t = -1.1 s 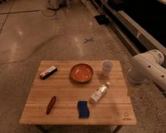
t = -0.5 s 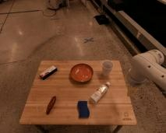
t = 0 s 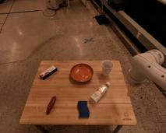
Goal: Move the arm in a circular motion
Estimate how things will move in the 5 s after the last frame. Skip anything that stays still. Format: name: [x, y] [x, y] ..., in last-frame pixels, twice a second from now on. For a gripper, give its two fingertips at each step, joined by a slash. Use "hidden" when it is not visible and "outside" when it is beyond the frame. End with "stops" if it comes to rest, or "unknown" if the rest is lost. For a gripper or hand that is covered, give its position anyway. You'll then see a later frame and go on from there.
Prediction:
robot's right gripper: [128, 94]/[124, 79] [128, 94]/[124, 79] [124, 90]/[121, 76] [109, 79]/[105, 67] [90, 77]/[84, 66] [75, 90]/[64, 79] [82, 105]/[68, 93] [116, 103]/[105, 87] [126, 89]/[120, 75] [111, 75]/[106, 63] [91, 74]/[84, 63]

